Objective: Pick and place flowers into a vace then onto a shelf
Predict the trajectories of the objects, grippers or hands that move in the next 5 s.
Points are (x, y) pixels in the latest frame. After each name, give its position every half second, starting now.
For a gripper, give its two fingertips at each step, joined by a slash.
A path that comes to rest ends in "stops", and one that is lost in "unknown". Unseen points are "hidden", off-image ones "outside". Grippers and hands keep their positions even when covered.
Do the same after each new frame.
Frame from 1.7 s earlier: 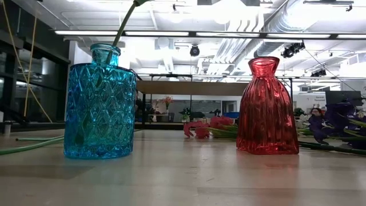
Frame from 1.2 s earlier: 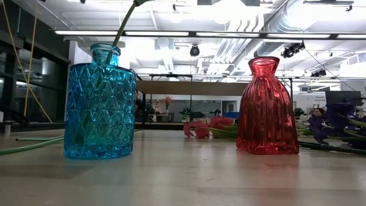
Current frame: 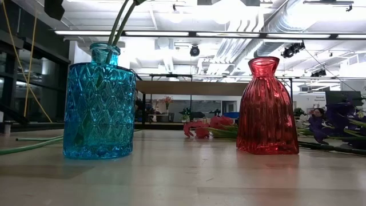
blue glass vase: (99, 104) (99, 104) (99, 104) (99, 104) (90, 103) (82, 101) stops
green-stemmed flower with leaf: (106, 65) (106, 65) (106, 65) (106, 65) (96, 68) (86, 72) stops
green-stemmed flower: (116, 24) (113, 31) (107, 41) (105, 52) (94, 57) (83, 60) (82, 66) (80, 70) stops
robot's left gripper: outside outside outside (135, 6)/(137, 2) outside outside outside outside outside outside (18, 100)/(34, 79)

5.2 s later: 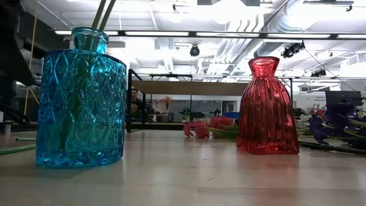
robot's left gripper: (13, 98)/(35, 87) (28, 94)/(54, 91) (44, 130)/(69, 121) (68, 123)/(89, 115) (71, 130)/(93, 125) (70, 134)/(92, 128) (77, 138)/(98, 131) (82, 135)/(101, 129) (79, 136)/(100, 130) (73, 138)/(95, 132) (71, 141)/(86, 138)

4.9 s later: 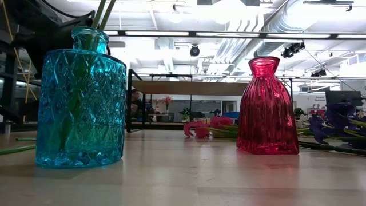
yellow flower with green stem: (67, 137) (67, 137) (67, 137) (54, 137) (49, 131) (45, 125) (38, 82) (45, 17) hidden hidden hidden
robot's left gripper: (71, 141)/(87, 138) (71, 141)/(85, 139) (66, 141)/(80, 141) (73, 138)/(81, 139) (73, 137)/(74, 137) (41, 122)/(42, 122) (44, 60)/(44, 60) (12, 2)/(12, 2) outside outside outside

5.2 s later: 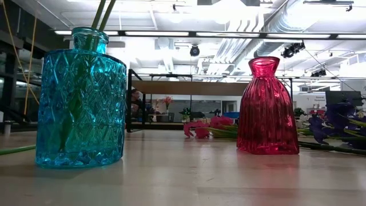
yellow flower with green stem: hidden (103, 9) (104, 15) (102, 22) (98, 31) (93, 42) (88, 52) (86, 60) (83, 65) stops

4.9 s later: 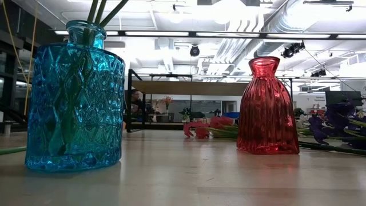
red flower with green stem: (50, 142) (50, 142) (50, 142) (50, 142) (50, 142) (50, 142) (50, 142) (50, 142) (50, 142) (47, 140) (43, 137)
robot's left gripper: outside outside outside/(4, 78) (7, 124)/(40, 120) (33, 130)/(61, 120) (63, 131)/(88, 125) (57, 148)/(83, 142) (53, 150)/(79, 144) (47, 151)/(73, 147) (54, 150)/(55, 150) (50, 151)/(50, 151)

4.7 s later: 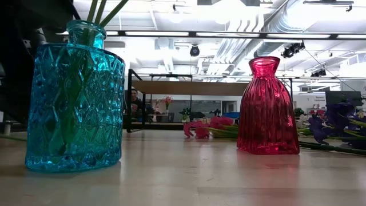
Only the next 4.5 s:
red flower with green stem: (46, 139) (40, 136) (35, 119) (31, 72) (43, 23) (67, 1) hidden hidden hidden hidden
robot's left gripper: (52, 151)/(53, 151) (49, 151)/(49, 151) outside outside outside outside outside outside outside outside

